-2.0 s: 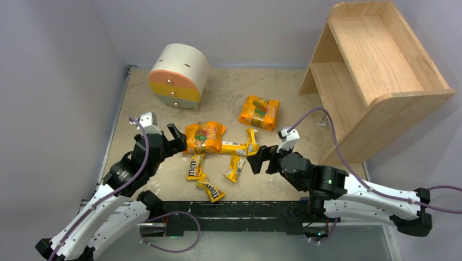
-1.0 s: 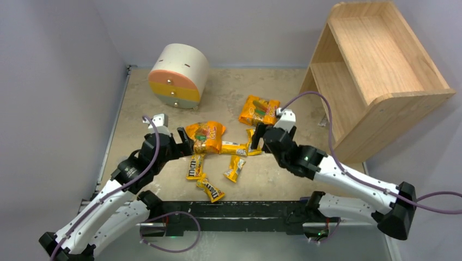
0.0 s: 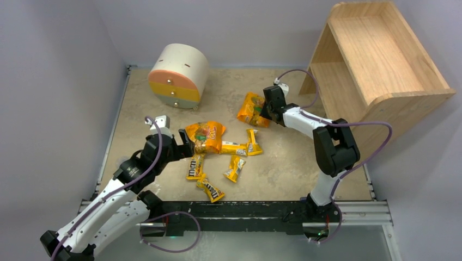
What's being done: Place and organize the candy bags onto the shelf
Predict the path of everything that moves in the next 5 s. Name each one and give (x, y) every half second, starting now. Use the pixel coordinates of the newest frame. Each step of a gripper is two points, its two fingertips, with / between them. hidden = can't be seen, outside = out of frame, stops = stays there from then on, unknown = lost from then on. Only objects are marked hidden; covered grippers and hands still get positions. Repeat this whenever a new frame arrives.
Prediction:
large orange candy bag: (256, 110) (263, 105) (242, 120) (233, 120) (231, 109) (224, 107) (220, 108) (220, 112) (227, 109) (255, 83) (312, 86)
robot's left gripper: (172, 146)/(193, 143) (185, 141)/(204, 140) (205, 129)/(216, 130) (206, 126)/(216, 127) (210, 126)/(215, 126) (215, 120)/(214, 122) (216, 117)/(215, 119) (213, 120)/(213, 120) (220, 113)/(222, 114) (246, 81)/(249, 81) (304, 88)/(307, 89)
robot's right gripper: (262, 113)/(266, 114) (268, 104)/(268, 104) (249, 112)/(249, 112) (243, 118)/(243, 118) (240, 101)/(240, 101) (233, 97)/(233, 97) (226, 105)/(226, 105) (240, 106)/(248, 102) (252, 159)/(262, 147) (252, 181)/(262, 170) (251, 187)/(259, 176)

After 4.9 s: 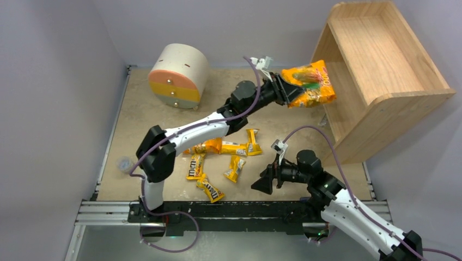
large orange candy bag: (310, 84) (331, 97) (338, 101) (344, 105) (341, 105) (341, 107) (341, 107) (340, 107) (343, 109) (348, 114) (348, 115)
robot's left gripper: (301, 86)/(304, 87) (325, 99)/(328, 99) (340, 108)/(343, 108) (340, 108)/(347, 108) (333, 114)/(345, 118) (330, 119)/(345, 126) (325, 119)/(342, 128) (321, 111)/(333, 115) (331, 114)/(331, 114) (338, 121)/(339, 121) (334, 121)/(341, 124)

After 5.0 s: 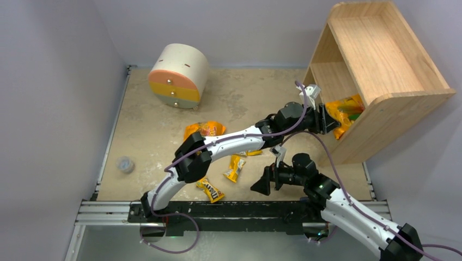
large orange candy bag: (204, 138) (204, 138) (204, 138) (204, 138) (204, 138) (207, 136) (209, 139) (213, 134) (215, 132) (217, 129) (227, 132)
robot's left gripper: (333, 122)/(341, 124) (312, 116)/(330, 124) (215, 110)/(237, 112) (172, 126)/(193, 120) (178, 138)/(194, 134) (191, 135)/(198, 134) (198, 135)/(199, 135) (206, 125)/(206, 125) (207, 124)/(207, 124) (206, 126)/(206, 127) (202, 119)/(207, 130)
robot's right gripper: (251, 187)/(260, 179) (250, 185)/(260, 177) (251, 179)/(263, 172) (248, 173)/(261, 167) (248, 172)/(261, 166) (247, 172)/(260, 165) (242, 155)/(255, 153) (231, 141)/(241, 138) (228, 135)/(235, 130) (224, 132)/(227, 125) (231, 129)/(232, 127)

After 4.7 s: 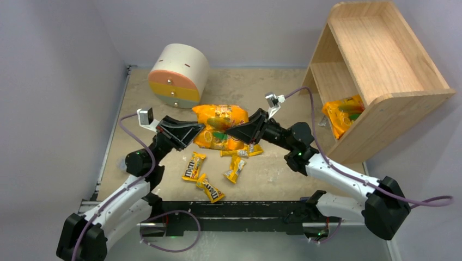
large orange candy bag: (220, 127) (233, 137) (233, 142) (230, 140) (233, 129) (258, 112) (290, 93) (318, 79) (329, 83) stops
robot's left gripper: (205, 123)/(204, 125) (205, 127)/(212, 137) (217, 140)/(215, 154) (216, 141)/(215, 147) (218, 139)/(218, 139) (237, 93)/(238, 93) (286, 69)/(287, 69) (309, 76)/(309, 76) (319, 81)/(319, 81) (321, 85)/(326, 85) (316, 86)/(324, 88)
robot's right gripper: (225, 130)/(226, 128) (237, 138)/(238, 136) (239, 145)/(240, 143) (234, 141)/(234, 139) (246, 138)/(260, 126) (254, 169)/(266, 155) (258, 187)/(265, 170) (259, 187)/(266, 169) (260, 186)/(267, 169) (260, 183)/(268, 167) (260, 182)/(269, 166)

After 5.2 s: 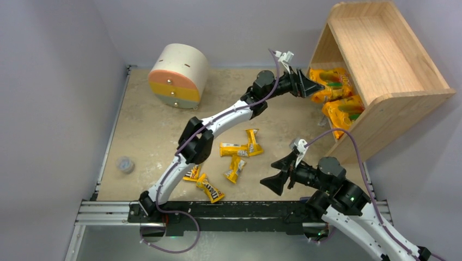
large orange candy bag: (331, 85) (331, 85) (331, 85) (332, 85) (339, 84) stops
small yellow M&M's packet: (253, 142) (253, 142) (253, 142) (253, 142) (253, 142) (253, 142) (253, 142) (253, 142) (253, 143) (253, 138) (249, 126)
robot's left gripper: (314, 83)/(324, 86) (239, 66)/(256, 71) (177, 120)/(198, 120) (167, 128)/(189, 126) (164, 129)/(186, 126) (164, 131)/(186, 128) (170, 137)/(192, 134) (185, 146)/(204, 146) (195, 147)/(212, 149) (207, 147)/(221, 154) (226, 148)/(231, 160)
robot's right gripper: (260, 180)/(270, 165) (261, 158)/(278, 147) (258, 104)/(282, 99) (281, 92)/(303, 85) (294, 90)/(317, 84) (296, 86)/(318, 81) (257, 128)/(276, 123) (245, 138)/(261, 134) (243, 137)/(253, 134) (246, 130)/(248, 130) (244, 117)/(246, 115)

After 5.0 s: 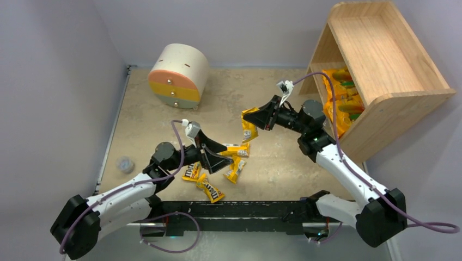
small yellow M&M's packet: (249, 125) (240, 127) (239, 134) (240, 148) (239, 154) (237, 154) (255, 108) (301, 33) (352, 13) (361, 16) (361, 19)
robot's left gripper: (227, 147)/(233, 160) (244, 132)/(250, 142) (240, 141)/(242, 145) (238, 158)/(238, 162) (239, 159)/(238, 164) (237, 160)/(237, 164) (217, 128)/(229, 148) (202, 129)/(220, 142) (204, 131)/(222, 144) stops
robot's right gripper: (244, 116)/(245, 115) (234, 120)/(235, 119) (242, 138)/(248, 126) (251, 157)/(251, 132) (241, 162)/(239, 151) (238, 157)/(238, 152) (251, 118)/(253, 115) (301, 30)/(304, 28) (349, 10)/(351, 8) (353, 14)/(355, 12) (350, 17)/(359, 11)

